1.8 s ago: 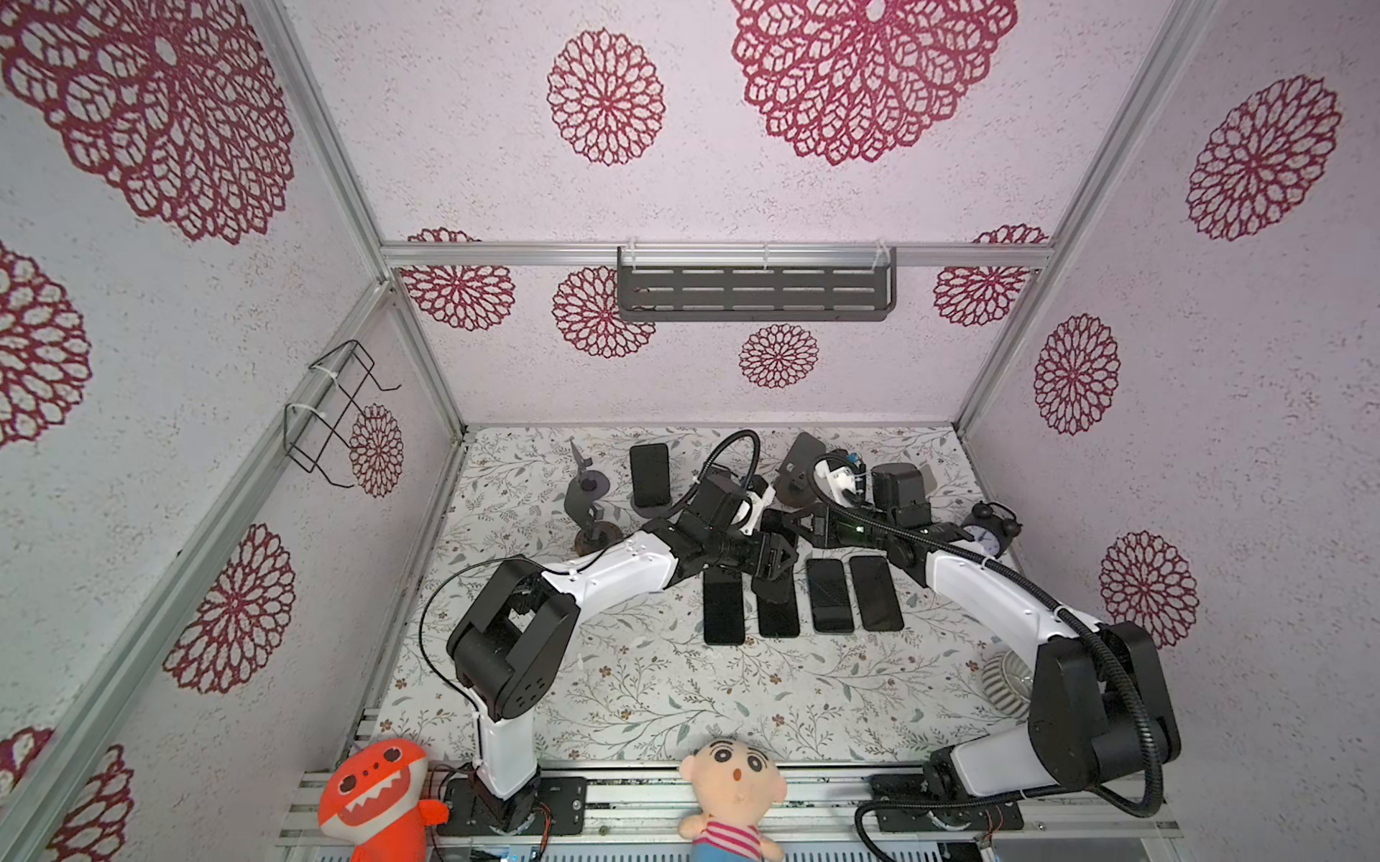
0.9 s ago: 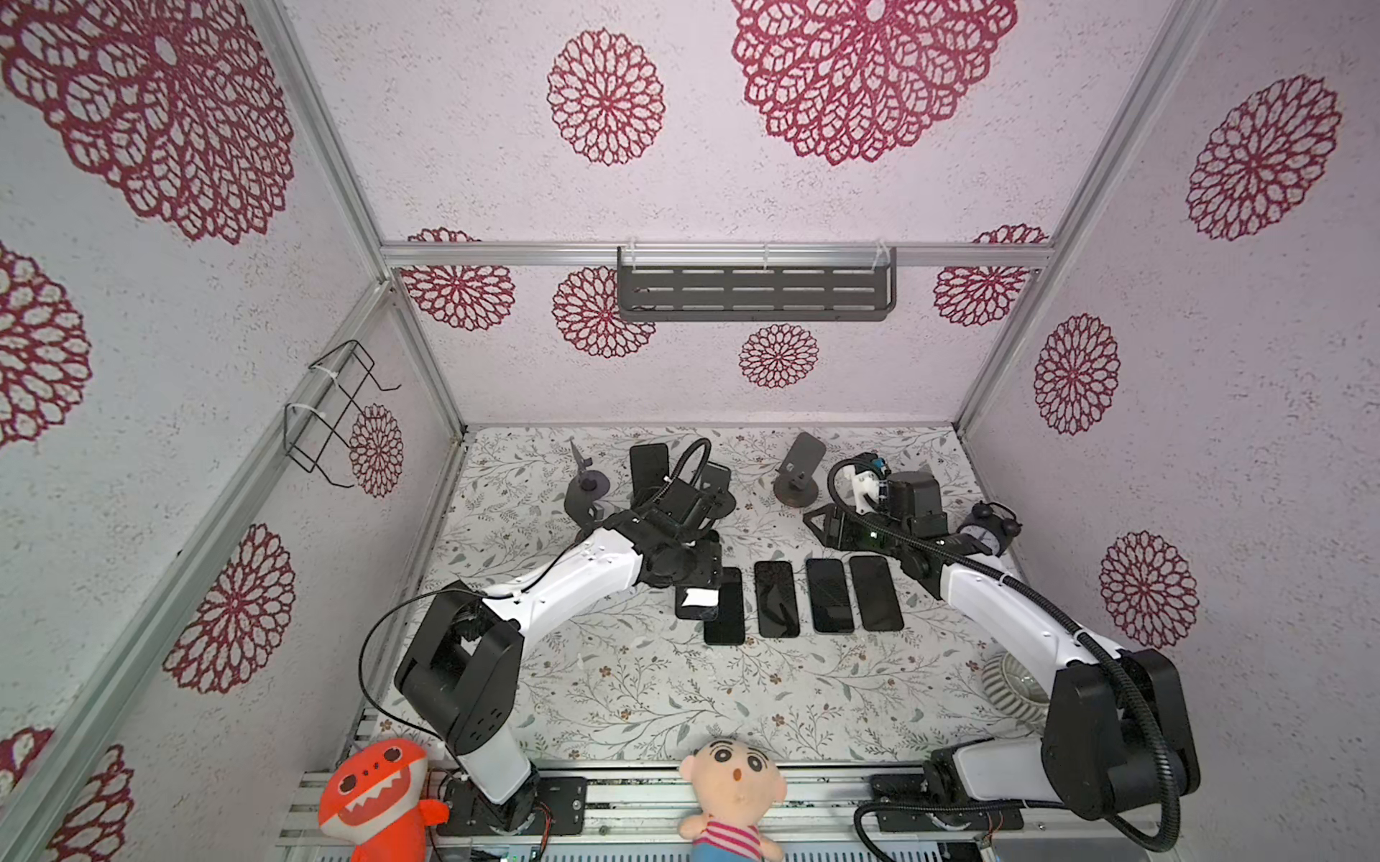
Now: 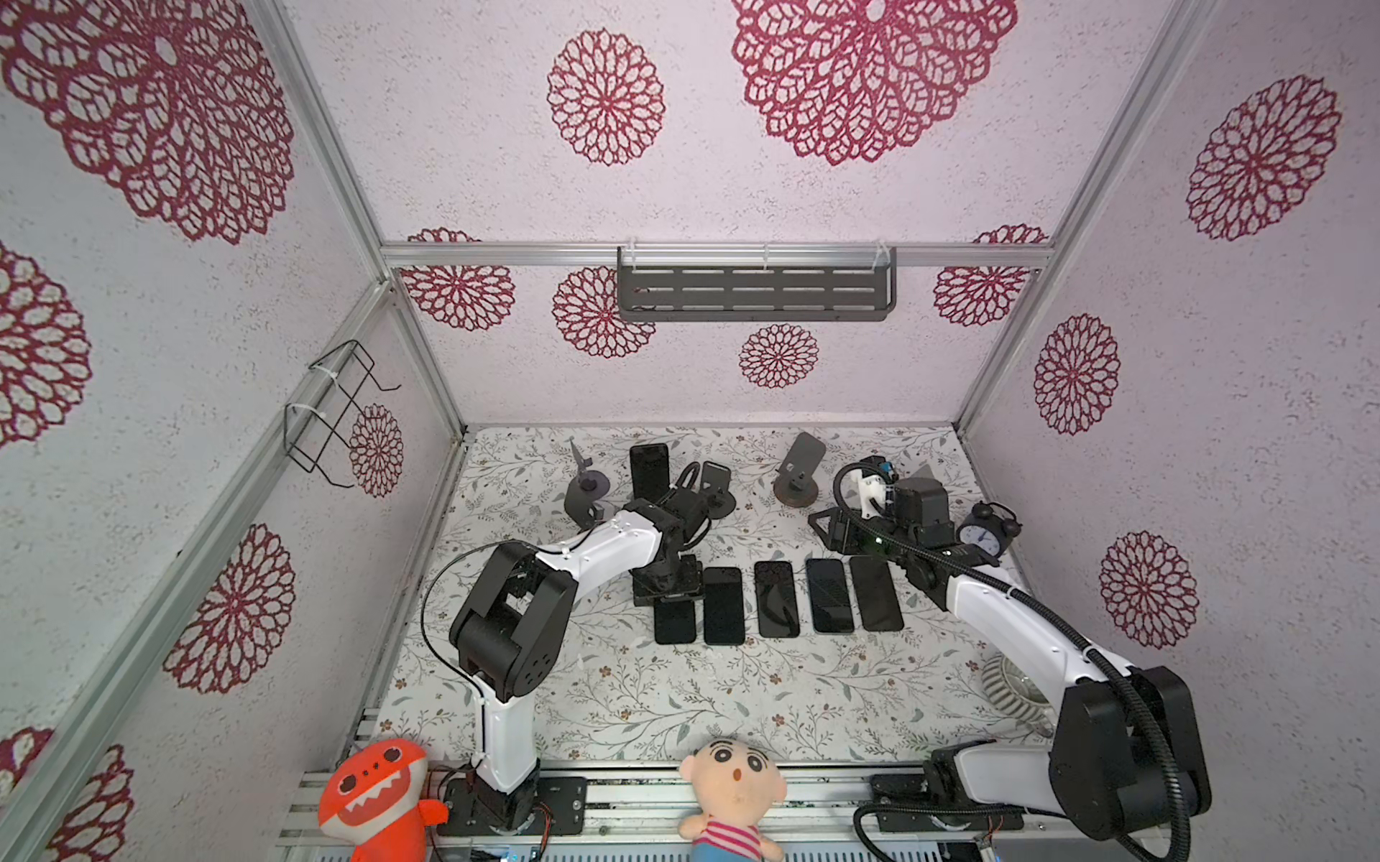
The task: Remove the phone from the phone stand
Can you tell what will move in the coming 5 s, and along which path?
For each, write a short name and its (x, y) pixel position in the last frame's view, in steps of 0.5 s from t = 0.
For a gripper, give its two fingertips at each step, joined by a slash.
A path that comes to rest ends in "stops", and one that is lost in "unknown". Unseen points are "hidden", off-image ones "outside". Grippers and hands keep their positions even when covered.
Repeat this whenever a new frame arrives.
robot's left gripper: (654, 603)/(693, 598) (652, 611)/(690, 606) (648, 610)/(693, 604) (645, 608)/(691, 602) (644, 573)/(692, 567) (632, 516)/(683, 509) (634, 472)/(688, 466) (621, 471)/(673, 465) stops

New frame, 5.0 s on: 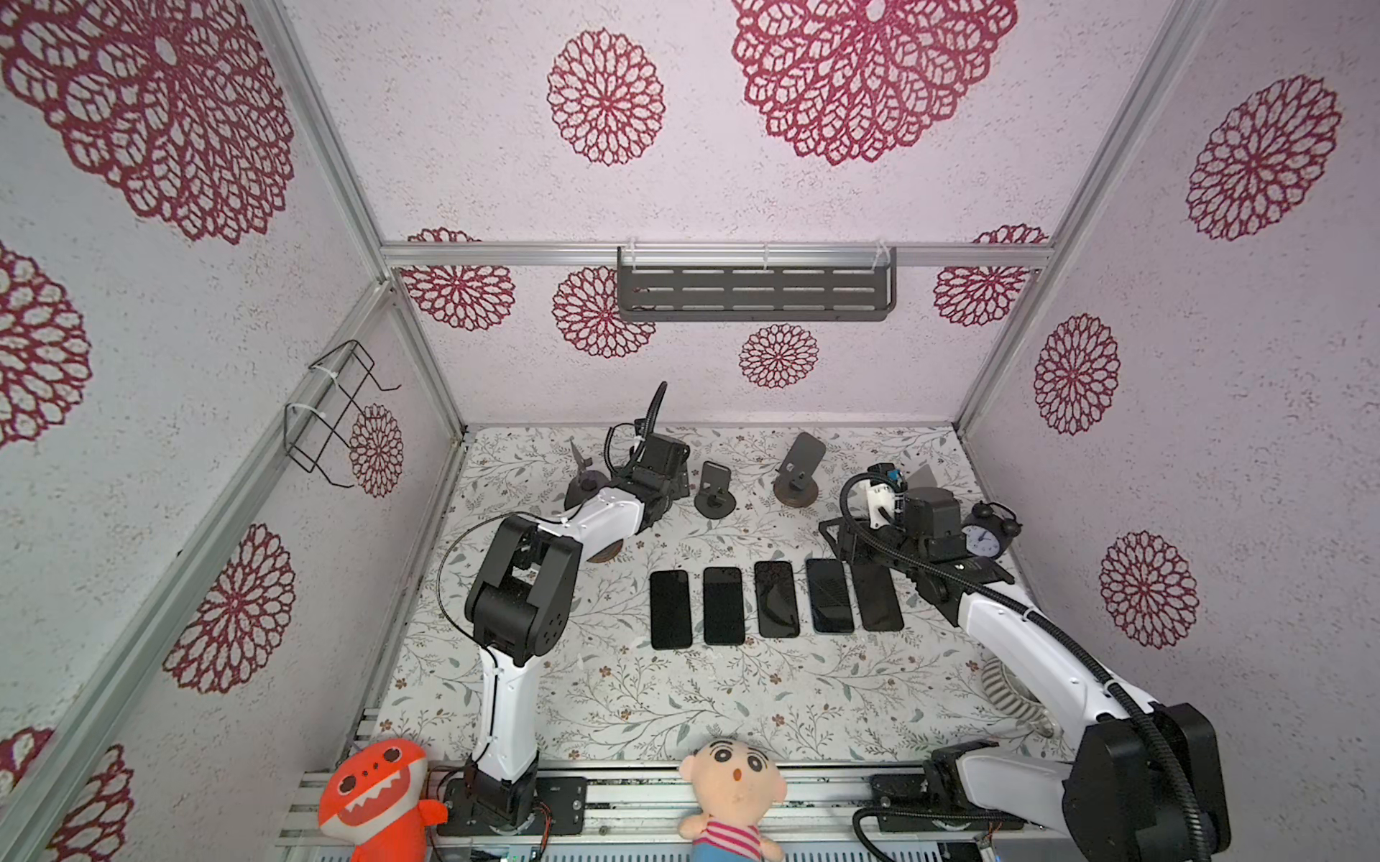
black smartphone: (649, 474) (649, 474) (648, 474) (642, 489) (624, 535) (604, 615) stops
robot's left gripper: (625, 476)/(671, 470) (629, 478)/(666, 473) (630, 479)/(666, 475) (625, 464)/(665, 459) (586, 550)/(632, 545) (582, 623)/(626, 615) (592, 630)/(634, 624) (596, 625)/(637, 621) (595, 622)/(635, 618) (593, 612)/(638, 608) (592, 611)/(635, 607)

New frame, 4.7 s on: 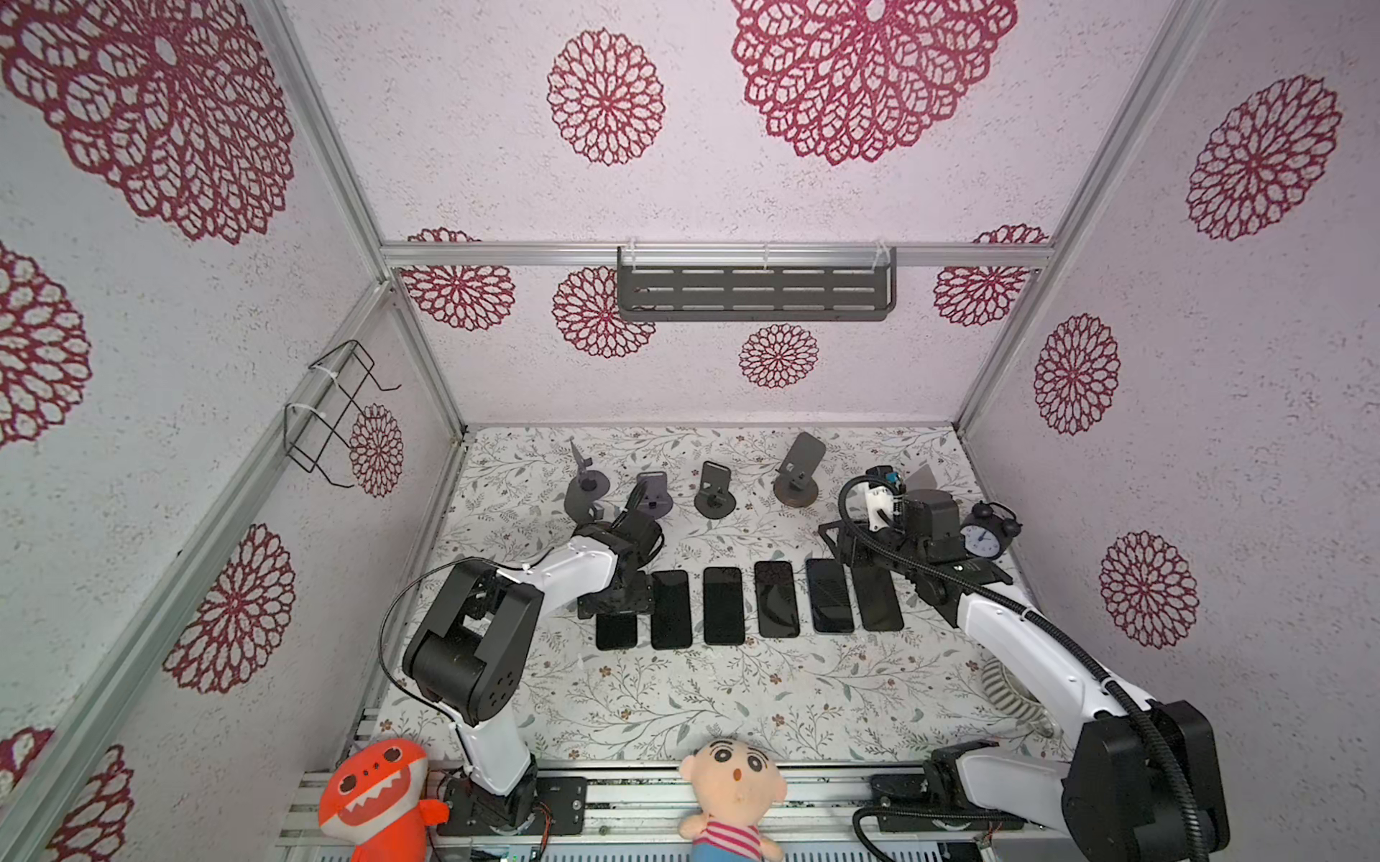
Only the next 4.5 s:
robot's left gripper: (594, 611)/(637, 607) (588, 611)/(631, 607) (554, 548)/(612, 540) (474, 554)/(528, 530) (471, 535)/(525, 517) (486, 525)/(539, 515) (470, 538)/(523, 524) stops
robot's right gripper: (820, 529)/(844, 528) (821, 530)/(845, 528) (852, 520)/(907, 522) (911, 567)/(971, 581) (913, 559)/(971, 577) (914, 547)/(971, 566) (914, 543)/(971, 561) (901, 549)/(958, 562) stops

